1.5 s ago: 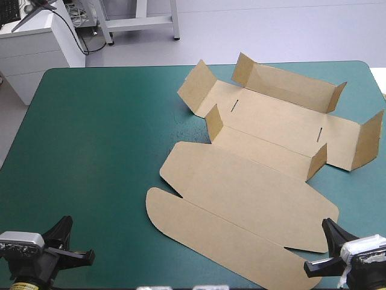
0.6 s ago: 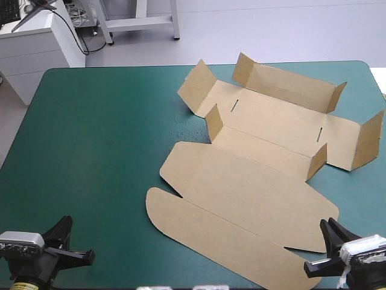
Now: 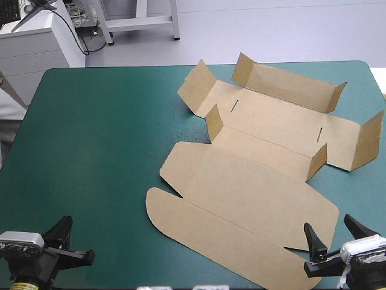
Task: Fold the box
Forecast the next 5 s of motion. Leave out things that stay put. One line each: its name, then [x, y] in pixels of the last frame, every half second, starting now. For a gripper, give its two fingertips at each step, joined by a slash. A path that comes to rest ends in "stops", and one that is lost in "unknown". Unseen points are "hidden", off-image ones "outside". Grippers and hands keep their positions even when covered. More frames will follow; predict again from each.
brown cardboard box: [261, 166] [261, 166] [261, 166] [255, 168] [240, 174] [224, 180] [209, 185] [200, 183] [196, 189] stops
right gripper: [306, 224]/[347, 215] [307, 196]/[340, 192] [308, 168]/[333, 169] [303, 149]/[321, 152] [286, 147]/[299, 148] [270, 144]/[277, 144] [252, 142]/[256, 140] [233, 133]/[235, 131] [212, 133]/[213, 130] [203, 135]/[204, 132] [201, 137]/[201, 127]

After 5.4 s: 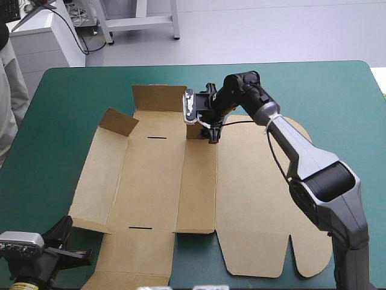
brown cardboard box: [197, 192] [197, 192] [197, 192] [197, 192] [197, 192] [197, 192] [197, 192] [197, 192] [196, 191] [182, 189] [167, 186]
left gripper: [66, 216]/[70, 217] [59, 216]/[76, 217] [53, 215]/[82, 216] [61, 183]/[76, 194] [73, 161]/[75, 175] [86, 164]/[80, 172] [95, 176]/[87, 182] [109, 186]/[99, 191] [108, 188]/[103, 188] [101, 166]/[97, 166] [94, 144]/[91, 144]
right gripper: [202, 137]/[203, 118] [217, 127]/[225, 114] [232, 118]/[249, 110] [269, 145]/[296, 138] [295, 174]/[328, 166] [301, 196]/[335, 190] [305, 205]/[342, 199] stops

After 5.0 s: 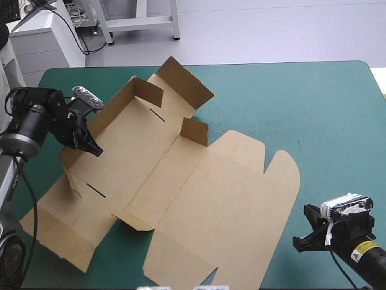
brown cardboard box: [167, 186] [185, 187] [202, 187] [213, 190] [211, 193] stops
left gripper: [94, 144]/[91, 144] [123, 134]/[121, 135] [152, 124]/[152, 126] [171, 121]/[172, 124] [176, 126]/[176, 129] stops
right gripper: [305, 206]/[343, 200] [305, 206]/[343, 200] [305, 206]/[343, 200] [304, 206]/[342, 200] [301, 208]/[332, 203] [291, 195]/[307, 200] [294, 141]/[304, 144] [292, 102]/[298, 103] [283, 97]/[288, 96] [282, 110]/[286, 110] [287, 124]/[291, 125]

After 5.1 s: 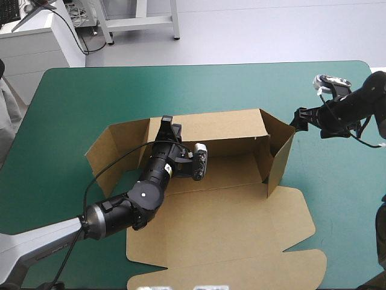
brown cardboard box: [209, 195] [207, 196] [206, 196] [206, 196] [205, 196] [199, 196] [199, 194] [207, 189] [214, 183] [216, 180] [218, 176]
left gripper: [176, 126]/[176, 129] [176, 126]/[176, 129] [176, 126]/[176, 129] [176, 126]/[176, 129] [175, 126]/[175, 129] [173, 125]/[173, 129] [173, 125]/[173, 131] [184, 128]/[182, 144] [194, 131]/[190, 157] [178, 126]/[181, 162] [162, 121]/[171, 166]
right gripper: [289, 127]/[292, 128] [278, 151]/[280, 155] [266, 158]/[267, 162] [250, 160]/[252, 165] [245, 164]/[249, 166] [248, 156]/[258, 155] [253, 151]/[266, 147] [254, 141]/[265, 138] [256, 132]/[264, 129] [258, 128]/[265, 126] [261, 125]/[267, 123]

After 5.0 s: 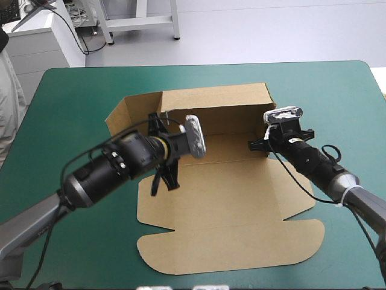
brown cardboard box: [218, 176] [216, 177] [214, 179] [211, 182] [214, 179] [220, 197] stops
left gripper: [162, 121]/[171, 167] [123, 119]/[122, 126] [79, 131]/[75, 143] [72, 134]/[71, 146] stops
right gripper: [261, 125]/[267, 123] [260, 126]/[266, 123] [258, 126]/[264, 124] [257, 126]/[262, 125] [265, 121]/[270, 119] [268, 143]/[272, 142] [262, 137]/[269, 136] [252, 125]/[264, 122] [260, 130]/[271, 128] [257, 134]/[266, 131] [251, 142]/[267, 138]

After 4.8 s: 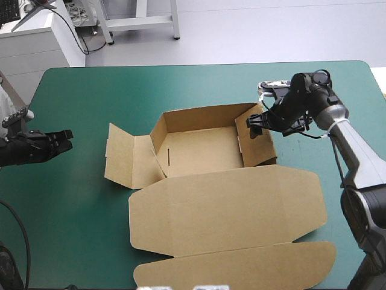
brown cardboard box: [222, 195] [222, 195] [225, 195] [220, 180] [214, 165] [215, 160] [221, 162] [227, 163] [225, 166] [222, 169] [220, 171]
left gripper: [72, 133]/[72, 146] [72, 133]/[72, 146] [72, 133]/[72, 146] [74, 133]/[75, 145] [77, 133]/[77, 144] [94, 131]/[94, 139] [119, 126]/[120, 133] [145, 122]/[145, 127] [152, 124]/[153, 128] [159, 124]/[159, 128] [164, 123]/[164, 127]
right gripper: [252, 138]/[261, 134] [250, 146]/[274, 142] [264, 145]/[271, 143] [271, 129]/[277, 127] [277, 113]/[283, 111] [277, 106]/[283, 105] [274, 106]/[280, 105] [271, 106]/[276, 105] [261, 108]/[266, 107] [255, 109]/[261, 108] [251, 110]/[257, 108]

